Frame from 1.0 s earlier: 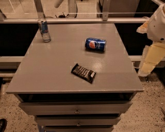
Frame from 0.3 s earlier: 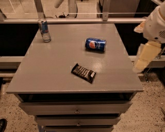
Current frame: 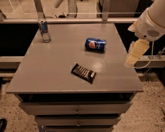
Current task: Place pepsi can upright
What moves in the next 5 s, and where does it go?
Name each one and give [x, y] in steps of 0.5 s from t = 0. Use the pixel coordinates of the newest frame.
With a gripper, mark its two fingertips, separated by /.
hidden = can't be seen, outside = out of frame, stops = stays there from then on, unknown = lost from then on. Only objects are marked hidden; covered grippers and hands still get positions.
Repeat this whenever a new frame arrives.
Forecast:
blue Pepsi can: [96, 44] [96, 44] [96, 44] [96, 44] [96, 44] [96, 44] [96, 44] [96, 44] [96, 44] [97, 41] [98, 38]
robot gripper with yellow fingers: [128, 65]/[128, 29] [112, 55]/[117, 27] [98, 47]/[106, 26] [91, 47]/[100, 29] [87, 49]/[95, 33] [84, 51]/[92, 35] [84, 52]/[91, 37] [86, 52]/[92, 38] [88, 50]/[92, 40] [89, 46]/[93, 37] [89, 42]/[93, 33]

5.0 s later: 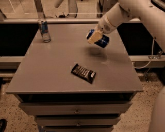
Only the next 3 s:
blue Pepsi can: [98, 38] [104, 37] [111, 39] [110, 41] [110, 42] [109, 44] [108, 46]
robot gripper with yellow fingers: [89, 42]/[93, 33] [96, 40]/[101, 29] [104, 41]/[108, 29] [104, 42]/[109, 31] [104, 42]/[109, 33] [103, 43]/[108, 34] [102, 45]/[108, 36]

